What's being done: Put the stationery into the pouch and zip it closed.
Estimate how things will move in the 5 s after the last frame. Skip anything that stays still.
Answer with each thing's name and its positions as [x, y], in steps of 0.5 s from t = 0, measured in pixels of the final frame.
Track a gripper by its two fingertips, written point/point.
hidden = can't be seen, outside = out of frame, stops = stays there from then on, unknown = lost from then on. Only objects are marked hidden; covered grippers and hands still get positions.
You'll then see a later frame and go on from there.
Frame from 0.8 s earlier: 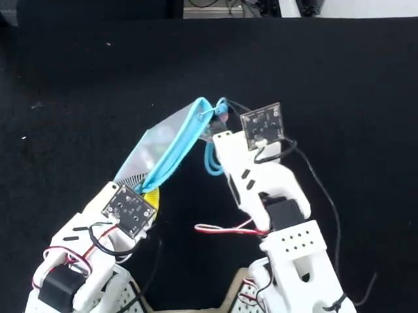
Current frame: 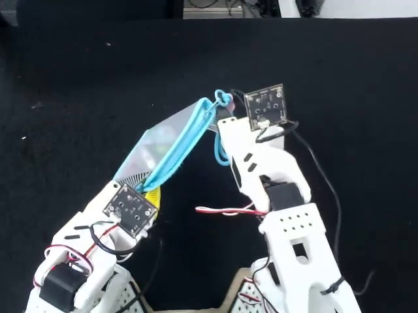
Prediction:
translucent pouch with blue trim: [166, 147] [165, 147] [141, 138] [57, 113] [81, 101] [117, 133] [154, 164] [152, 168] stops
left gripper: [150, 171]/[156, 175] [150, 172]/[155, 176] [126, 164]/[133, 166] [57, 133]/[69, 132] [81, 108]/[92, 107] [132, 114]/[141, 113] [184, 120]/[191, 119] [122, 141]/[147, 137] [85, 168]/[98, 169] [80, 190]/[89, 189] [86, 201]/[95, 200]
right gripper: [220, 97]/[231, 90] [223, 104]/[234, 101] [216, 121]/[241, 112] [244, 118]/[251, 116] [256, 143]/[264, 141] [253, 157]/[260, 155] [250, 170]/[257, 168] [247, 171]/[254, 169] [247, 177]/[254, 175] [257, 186]/[264, 184] [262, 195]/[268, 193]

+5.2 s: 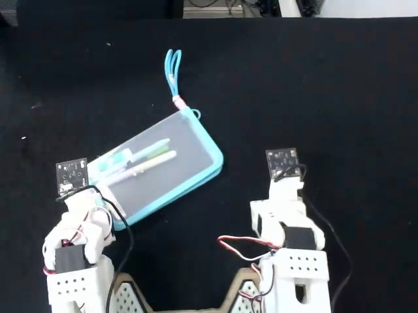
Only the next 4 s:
right gripper: [261, 199]/[267, 197] [261, 202]/[268, 200] [262, 205]/[269, 203] stops

